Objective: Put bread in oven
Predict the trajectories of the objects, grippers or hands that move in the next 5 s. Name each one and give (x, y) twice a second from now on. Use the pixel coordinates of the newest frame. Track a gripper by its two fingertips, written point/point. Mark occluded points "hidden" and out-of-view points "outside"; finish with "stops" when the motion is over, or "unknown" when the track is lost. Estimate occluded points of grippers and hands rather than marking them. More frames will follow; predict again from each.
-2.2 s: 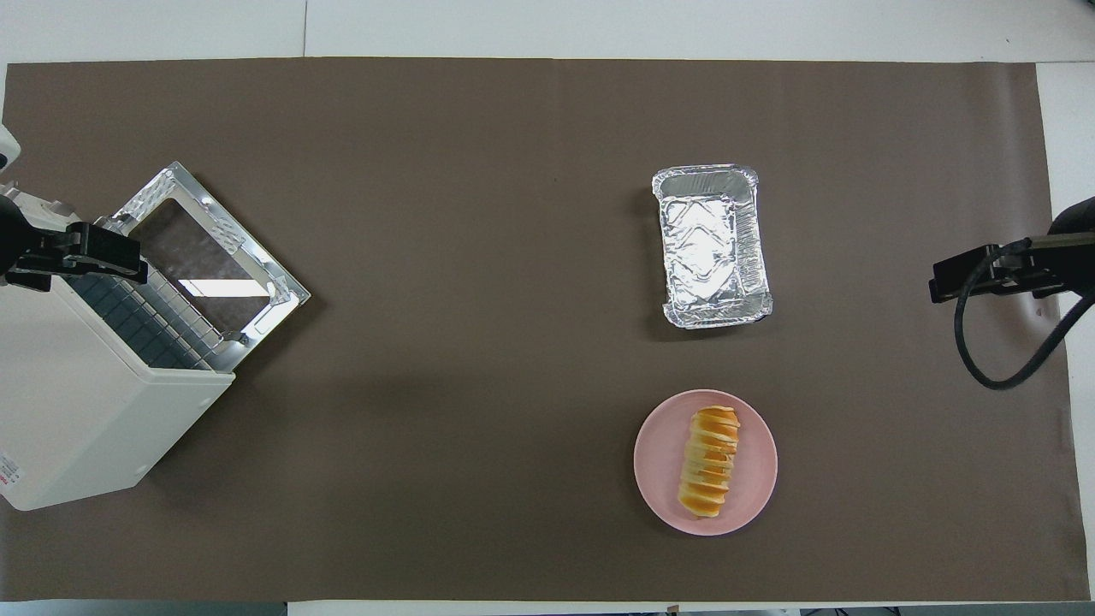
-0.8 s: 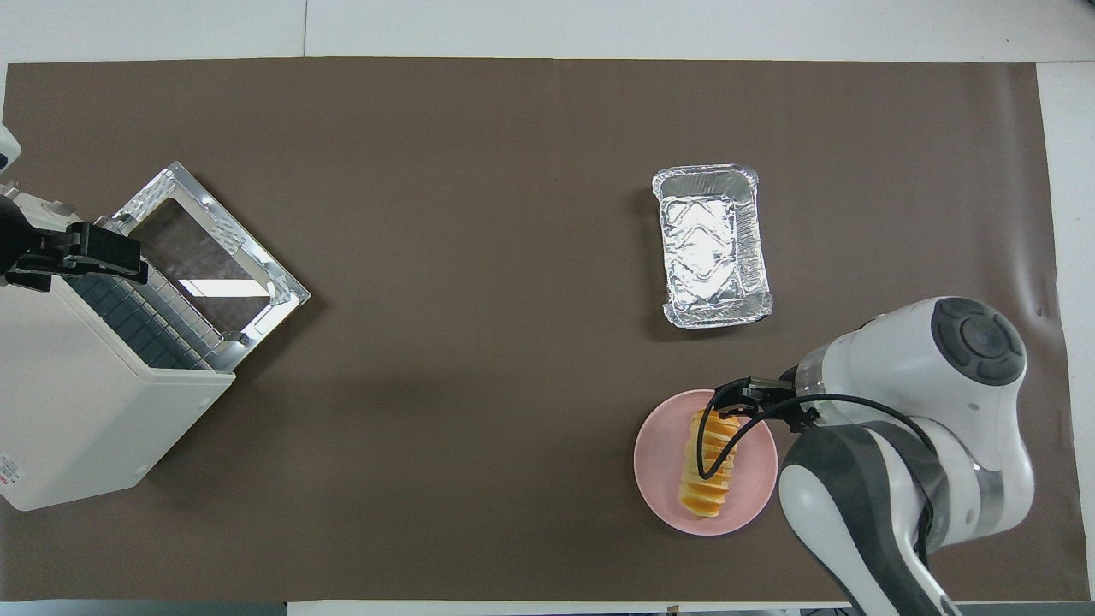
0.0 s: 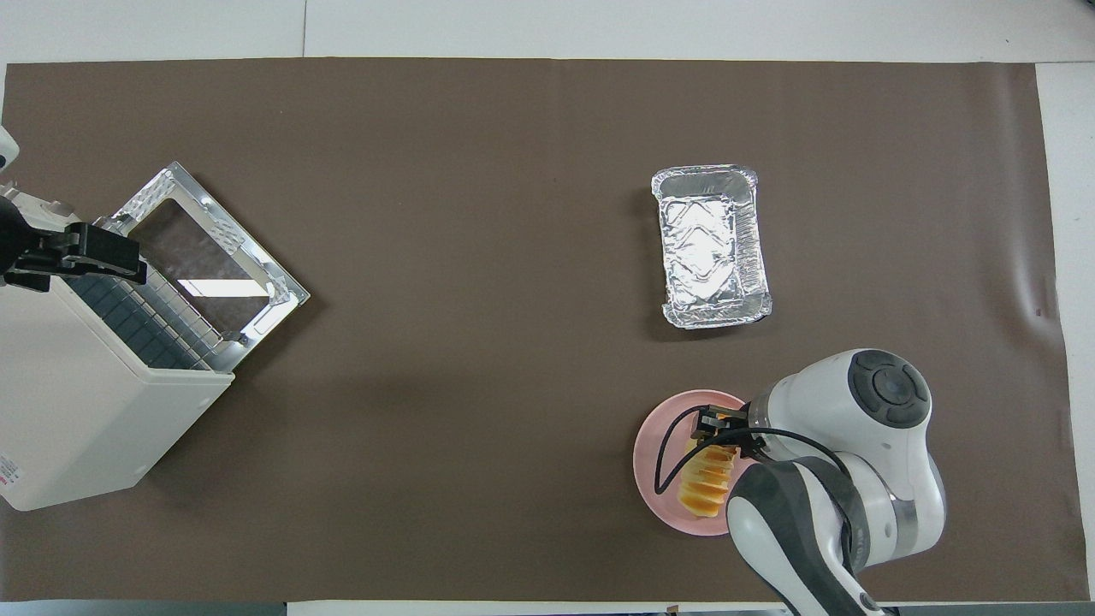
golden ridged bread loaf: (708, 460) (710, 459) (719, 397) (728, 277) (700, 252) (691, 256) (690, 258) (690, 258) (690, 256) (660, 230) (527, 224)
aluminium foil tray: (712, 246) (712, 246) (712, 246) (712, 246) (712, 246) (708, 250) (707, 252) (707, 252) (707, 249) (677, 221) (539, 216)
robot's right gripper: (745, 451)/(701, 438) (723, 440)/(718, 439) (730, 388)/(726, 387) (738, 249)/(734, 249) (707, 222)/(703, 223) (698, 241)/(694, 242) (756, 211)/(709, 219) (781, 251)/(728, 257) (757, 267)/(748, 268) (734, 249)/(733, 249) (582, 242)/(581, 242)

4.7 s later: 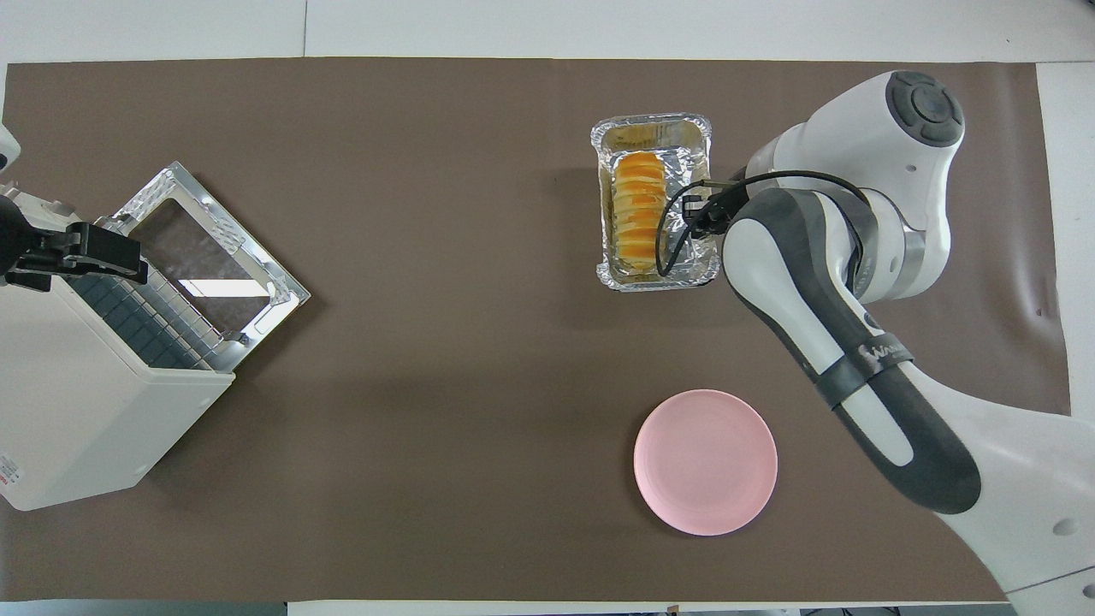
golden ridged bread loaf: (638, 212) (454, 232) (423, 238) (437, 244) (443, 250) stops
aluminium foil tray: (655, 202) (463, 225) (430, 233) (444, 241) (448, 245) stops
robot's left gripper: (136, 272)/(43, 280) (136, 272)/(43, 280) (136, 272)/(43, 280) (137, 273)/(45, 281) (140, 275)/(48, 283) (190, 246)/(101, 248) (457, 210)/(384, 210) (501, 237)/(439, 234) (522, 253)/(461, 252) (511, 266)/(467, 268) (492, 272)/(487, 273)
robot's right gripper: (696, 231)/(695, 231) (510, 259)/(509, 259) (476, 266)/(474, 266) (487, 274)/(486, 273) (500, 278)/(475, 272) (591, 231)/(520, 222) (790, 219)/(716, 226) (889, 276)/(807, 289) (959, 283)/(871, 299) (990, 282)/(900, 294) (997, 286)/(907, 296)

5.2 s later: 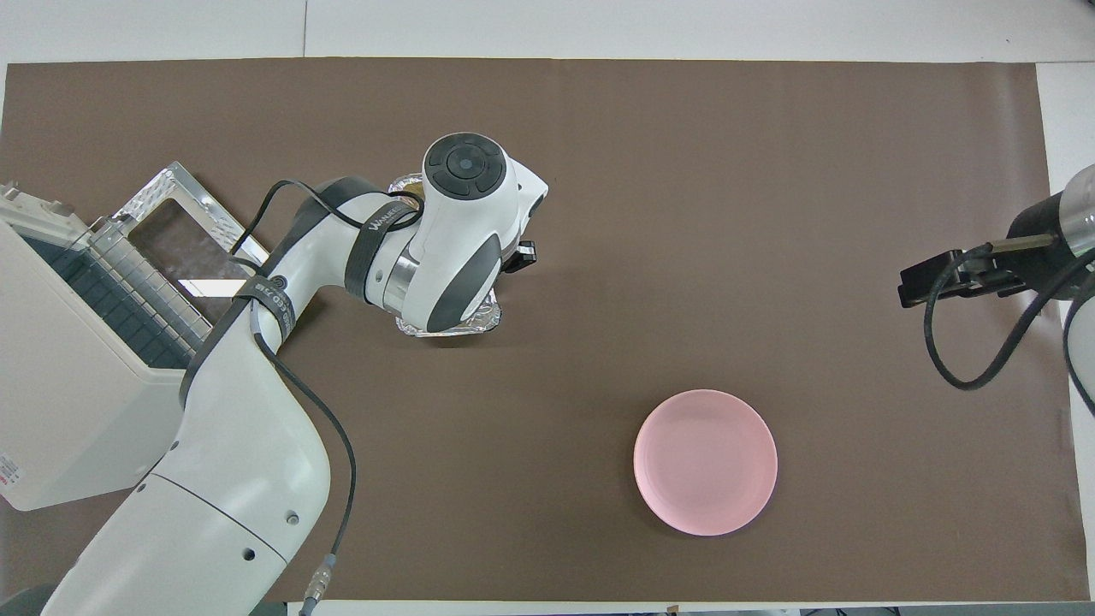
golden ridged bread loaf: (441, 257) (320, 237) (172, 240) (134, 278) (119, 297) (108, 303) stops
aluminium foil tray: (445, 253) (321, 232) (170, 235) (129, 269) (117, 283) (108, 287) stops
robot's left gripper: (490, 273)/(489, 273) (387, 219)/(385, 219) (215, 215)/(213, 216) (185, 251)/(184, 252) (178, 277)/(176, 278) (166, 287)/(165, 288) (153, 294)/(151, 296) (171, 229)/(115, 259) (131, 177)/(41, 208) (34, 257)/outside (63, 304)/outside

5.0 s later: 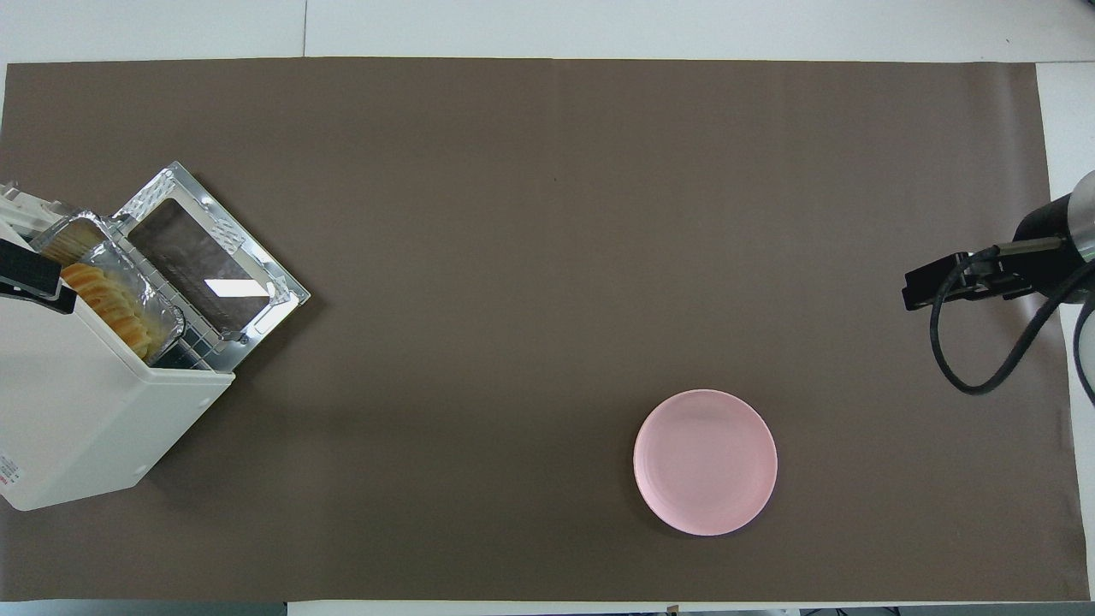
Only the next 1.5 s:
robot's left gripper: (61, 302)/outside (90, 329)/outside (88, 320)/outside (106, 312)/(11, 315)

